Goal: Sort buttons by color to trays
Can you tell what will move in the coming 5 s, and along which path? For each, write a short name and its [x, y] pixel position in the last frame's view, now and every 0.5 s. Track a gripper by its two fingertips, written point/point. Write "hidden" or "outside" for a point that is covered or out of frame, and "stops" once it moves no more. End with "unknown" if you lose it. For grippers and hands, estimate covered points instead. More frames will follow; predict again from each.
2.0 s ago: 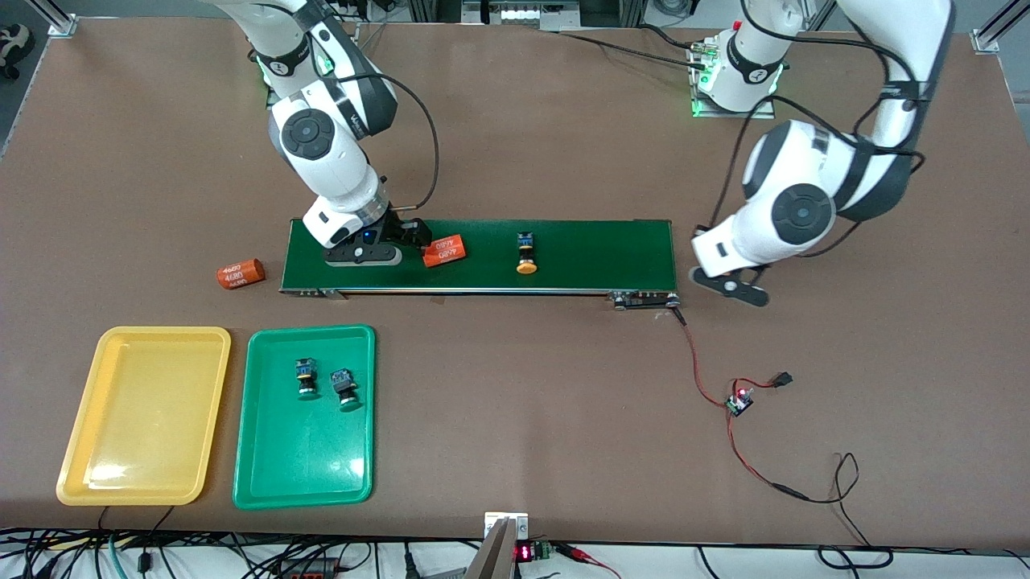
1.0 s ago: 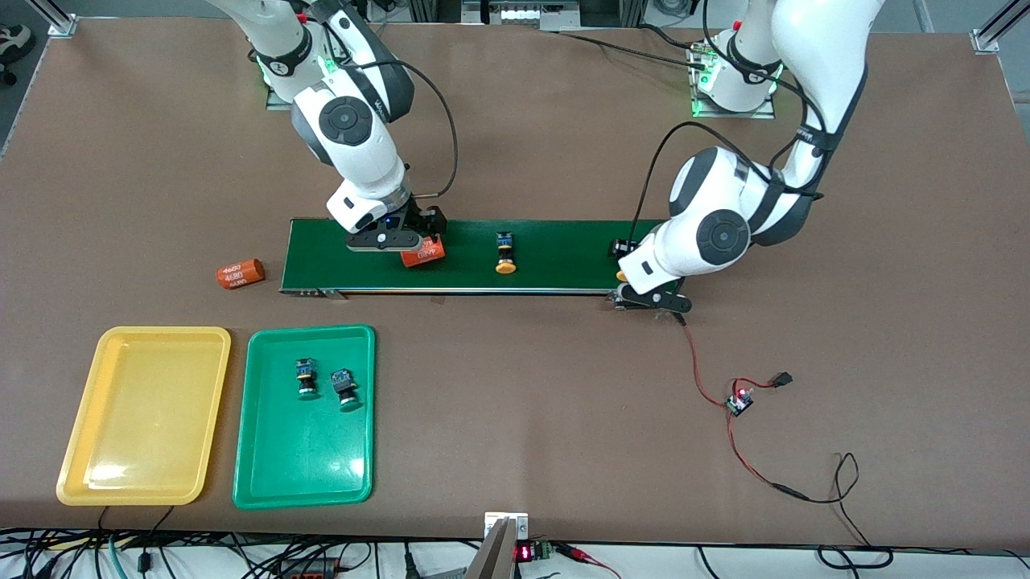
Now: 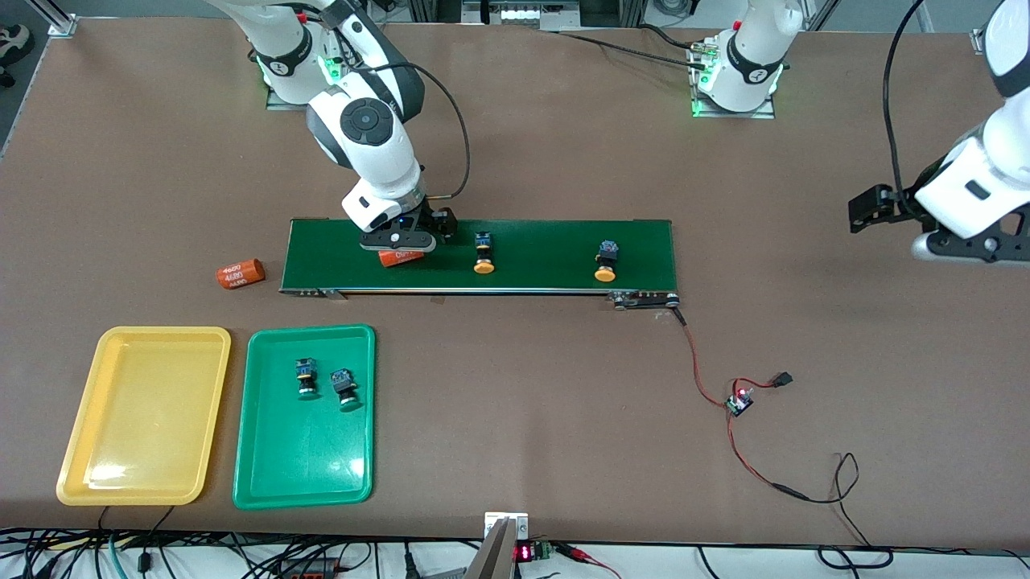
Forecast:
yellow push button: [483, 253] [473, 253] [461, 253] [452, 253] [441, 253] [430, 253] [422, 257] [372, 280] hidden hidden hidden
yellow push button: [605, 261] [596, 261] [585, 261] [574, 261] [564, 261] [553, 261] [542, 261] [531, 261] [520, 261] [511, 261] [500, 261]
orange cylinder: [401, 251] [390, 251] [379, 251] [368, 251] [358, 251] [348, 251] [336, 251] hidden [314, 251] [305, 251] [294, 251]
robot's left gripper: [852, 228]/[917, 232] [867, 221]/[937, 225] [863, 219]/[932, 224] [864, 219]/[933, 224] [864, 219]/[932, 224] [849, 216]/[918, 224] stops
robot's right gripper: [399, 240]/[442, 241] [404, 241]/[447, 243] [406, 240]/[448, 245] [409, 245]/[451, 249] [409, 247]/[451, 250] [411, 255]/[446, 256] [417, 261]/[432, 261] [362, 285]/[378, 285] [255, 323]/[272, 320] [164, 339]/[182, 333] [149, 362]/[166, 355]

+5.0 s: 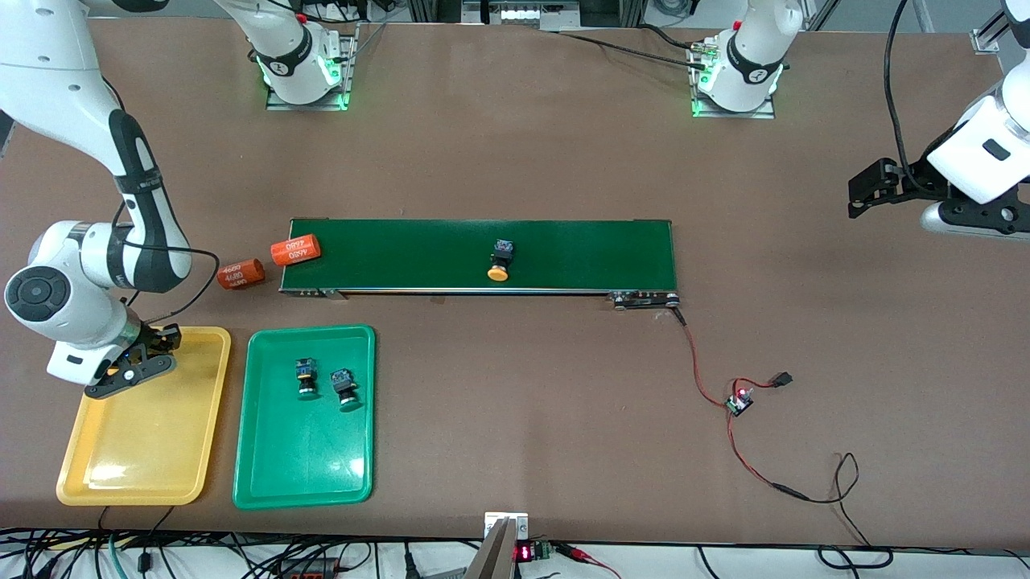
yellow push button: [500, 261] [490, 261] [478, 261] [467, 261] [456, 261] [445, 261] [434, 261] hidden hidden hidden [388, 272]
orange cylinder: [294, 251] [284, 251] [272, 248] [260, 245] [251, 241] [261, 229] [271, 217] stops
robot's right gripper: [149, 362]/[166, 355] [140, 370]/[168, 358] [142, 367]/[189, 349] [177, 320]/[223, 308] [245, 280]/[292, 277] [330, 259]/[376, 260] [373, 242]/[416, 248] [392, 242]/[435, 247] [395, 251]/[437, 255] [392, 261]/[419, 264] [382, 272]/[400, 273]

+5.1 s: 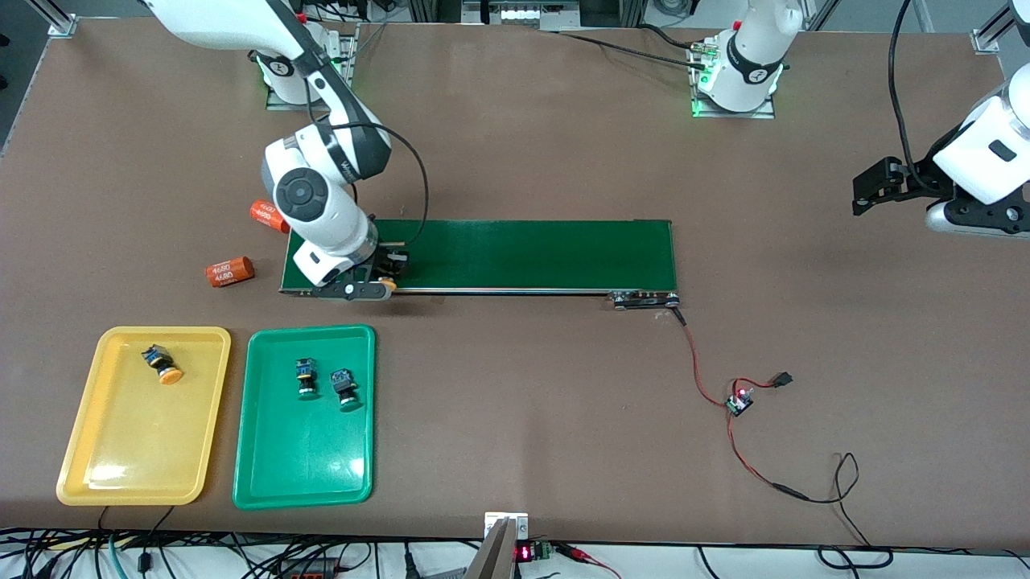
yellow push button: [388, 272] [314, 294] [245, 323] [209, 336] [181, 348] [179, 356] stops
robot's right gripper: [377, 274]/[395, 275] [307, 295]/[328, 294] [240, 325]/[260, 321] [206, 338]/[225, 332] [166, 362]/[186, 355] [162, 366]/[183, 358] [147, 370]/[192, 354] [141, 358]/[190, 340] [113, 305]/[171, 292] [69, 241]/[135, 232] [57, 204]/[125, 196]

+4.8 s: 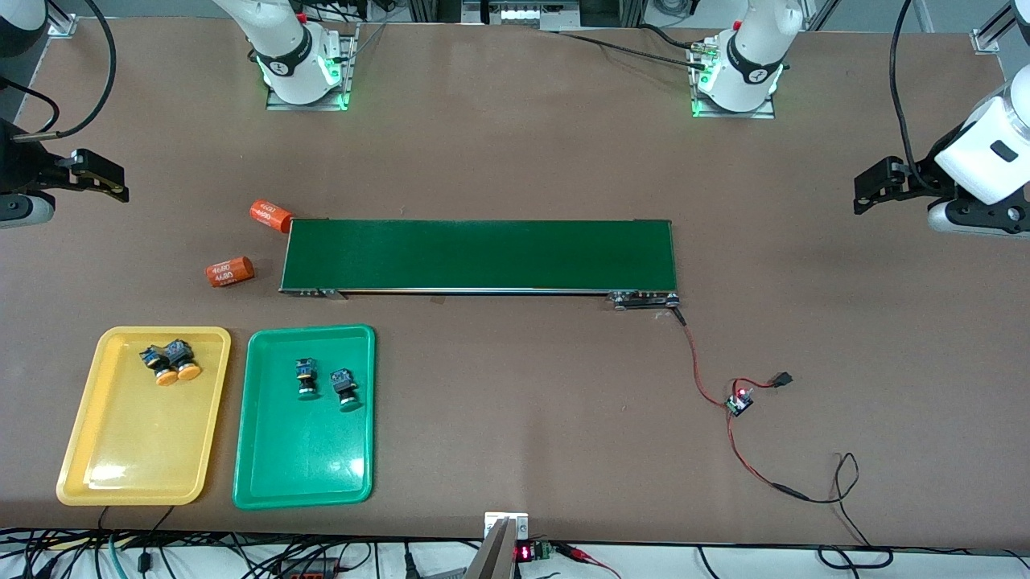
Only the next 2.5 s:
robot's right gripper: [56, 206]/[124, 198] [57, 200]/[123, 198] [60, 199]/[126, 200] [60, 187]/[126, 187] [60, 184]/[127, 184] [75, 194]/[137, 192]

